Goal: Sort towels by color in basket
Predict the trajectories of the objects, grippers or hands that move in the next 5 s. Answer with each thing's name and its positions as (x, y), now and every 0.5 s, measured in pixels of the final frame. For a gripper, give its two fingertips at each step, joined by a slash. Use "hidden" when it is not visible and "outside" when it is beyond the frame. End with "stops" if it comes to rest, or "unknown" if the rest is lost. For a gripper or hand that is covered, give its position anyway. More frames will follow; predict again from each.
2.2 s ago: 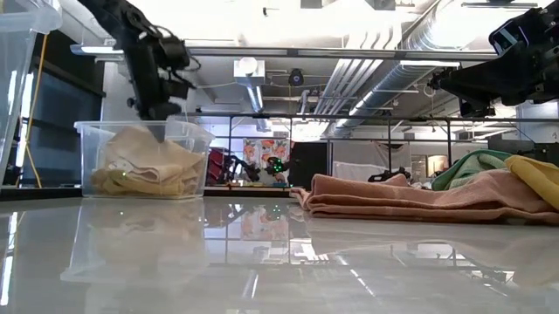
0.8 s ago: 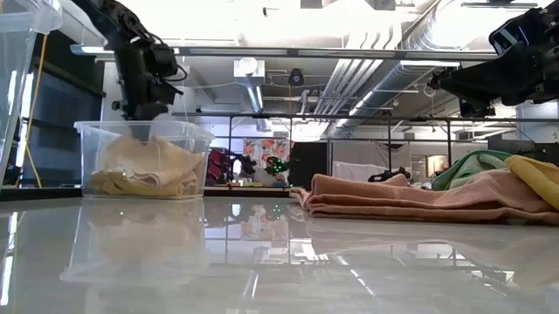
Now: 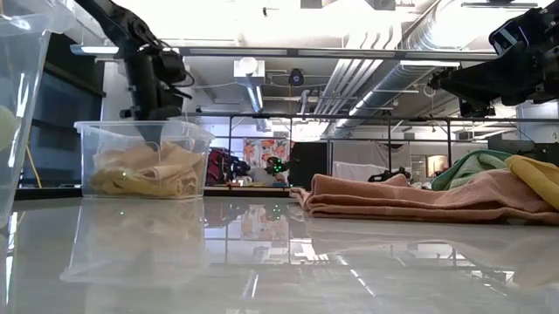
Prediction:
pink towel: (430, 199) (430, 199) (430, 199) (430, 199) (430, 199) (430, 199) (430, 199) (429, 199) (427, 199) (408, 177) (362, 139)
yellow towel: (537, 179) (537, 179) (537, 179) (537, 179) (537, 179) (537, 179) (537, 179) (536, 180) (535, 181) (533, 185) (529, 193)
robot's left gripper: (154, 150)/(154, 150) (152, 126)/(159, 126) (158, 118)/(164, 119) (227, 74)/(229, 68) (256, 56)/(256, 48) (286, 93)/(288, 89) (286, 92)/(288, 88) (284, 101)/(286, 98) (283, 103)/(285, 100) (282, 98)/(284, 95) (270, 106)/(272, 106)
robot's right gripper: (449, 80)/(441, 86) (449, 80)/(441, 86) (449, 80)/(441, 86) (449, 80)/(441, 86) (449, 79)/(441, 85) (448, 44)/(440, 53) (430, 50)/(424, 61) (388, 80)/(384, 90) (395, 176)/(384, 177) (342, 174)/(342, 174) (329, 67)/(328, 69)

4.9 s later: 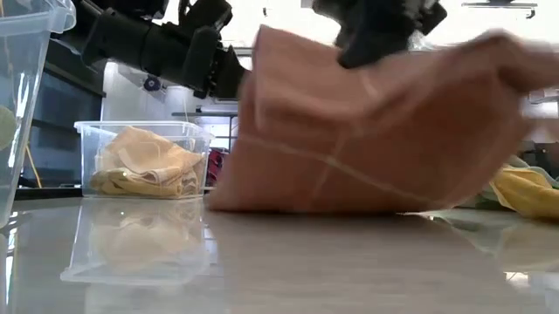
pink towel: (370, 131) (327, 173) (332, 169) (270, 175) (237, 184) (241, 189) (259, 190) (289, 191) (308, 191) (313, 183) (333, 188)
robot's left gripper: (274, 98)/(277, 97) (244, 116)/(247, 121) (204, 113)/(204, 116) (192, 111)/(193, 116) (176, 97)/(177, 100) (168, 95)/(169, 98) (166, 94)/(168, 97) (173, 87)/(176, 91) (187, 94)/(190, 96) (214, 102)/(217, 103) (275, 106)/(277, 102)
robot's right gripper: (342, 67)/(341, 68) (300, 136)/(299, 137) (313, 123)/(313, 125) (249, 139)/(248, 139) (203, 143)/(201, 145) (237, 181)/(237, 183) (297, 203)/(297, 203) (340, 123)/(340, 126) (353, 193)/(357, 198) (340, 148)/(341, 148) (359, 146)/(358, 145)

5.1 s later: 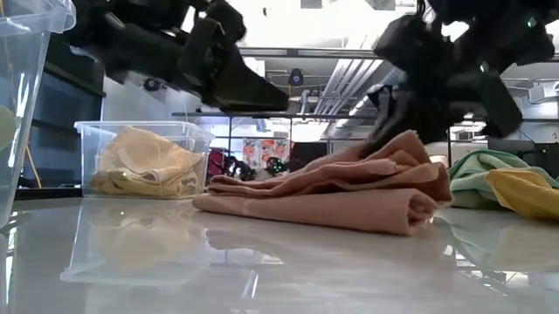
pink towel: (337, 190) (337, 188) (336, 186) (339, 184) (343, 182) (348, 180) (346, 174) (329, 169) (327, 167) (318, 149) (309, 108)
robot's left gripper: (287, 108)/(286, 103) (340, 145)/(339, 149) (331, 171)/(328, 182) (302, 189)/(301, 193) (278, 160)/(278, 160) (329, 124)/(324, 124) (315, 172)/(311, 180) (274, 192)/(274, 192) (272, 163)/(269, 166) (263, 130)/(263, 130) (252, 34)/(252, 34)
robot's right gripper: (361, 157)/(360, 157) (356, 176)/(355, 175) (350, 143)/(350, 143) (364, 137)/(363, 137) (374, 142)/(373, 142) (365, 129)/(365, 129) (354, 113)/(354, 112) (361, 110)/(361, 109) (361, 107)/(361, 106) (362, 95)/(362, 94) (368, 10)/(369, 9)

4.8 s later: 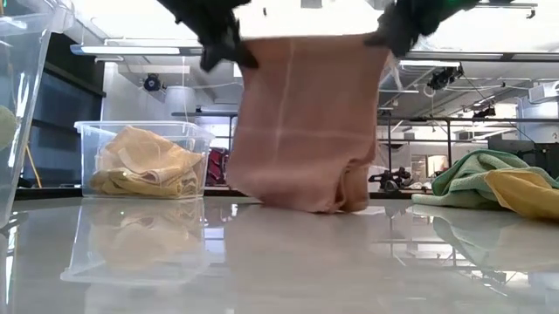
pink towel: (307, 122) (310, 87) (314, 73) (306, 71) (303, 111) (291, 143) (286, 173) (293, 194) (291, 196) (290, 199) (290, 177)
robot's left gripper: (254, 67)/(254, 67) outside outside (260, 1)/(260, 1) (222, 76)/(222, 76) (208, 110)/(208, 110) (186, 145)/(186, 145) (196, 131)/(195, 131) (217, 129)/(210, 132) (238, 153)/(237, 155) (232, 187)/(233, 188)
robot's right gripper: (369, 41)/(369, 40) outside outside outside (385, 59)/(384, 59) (348, 62)/(348, 63) (335, 141)/(335, 141) (330, 137)/(333, 136) (335, 141)/(325, 140) (277, 186)/(271, 176) (284, 202)/(284, 201)

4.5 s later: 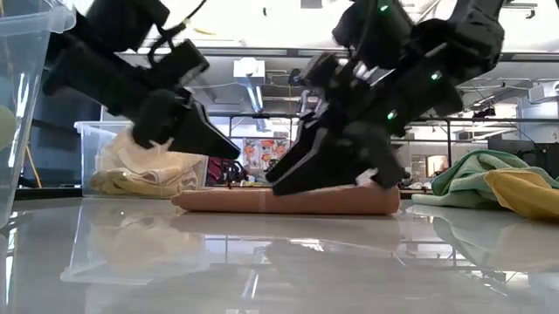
pink towel: (290, 199) (290, 177) (290, 155) (304, 154) (307, 131) (299, 145) (288, 181) (301, 181) (314, 181) (311, 184) (299, 189)
robot's left gripper: (238, 153)/(237, 155) (232, 187)/(233, 188) (236, 186)/(235, 186) (259, 173)/(259, 173) (236, 101)/(236, 101) (221, 105)/(221, 105) (221, 109)/(221, 109) (226, 99)/(226, 99) stops
robot's right gripper: (277, 186)/(271, 176) (284, 202)/(284, 201) (293, 119)/(293, 119) (319, 110)/(318, 110) (326, 56)/(325, 56) (296, 70)/(296, 71) (285, 147)/(285, 147) (296, 92)/(296, 92) (306, 148)/(306, 148) (290, 136)/(290, 136) (276, 192)/(276, 191)

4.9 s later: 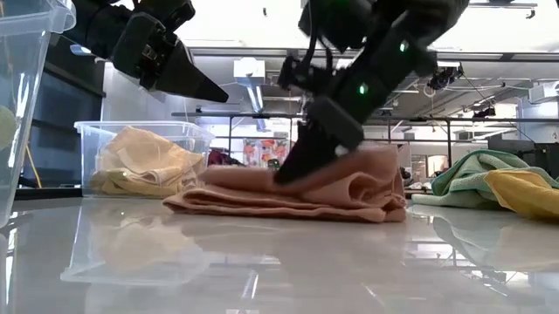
pink towel: (300, 189) (297, 189) (294, 189) (291, 188) (290, 157) (286, 98) (295, 161) (294, 172) (292, 183) (291, 185) (301, 176)
robot's right gripper: (281, 176)/(282, 175) (270, 135)/(267, 140) (307, 177)/(304, 162) (328, 185)/(326, 173) (328, 120)/(326, 120) (358, 30)/(356, 32) (346, 88)/(345, 90) (333, 149)/(333, 149) (324, 168)/(323, 167) (325, 170)/(325, 168) (330, 146)/(328, 142)

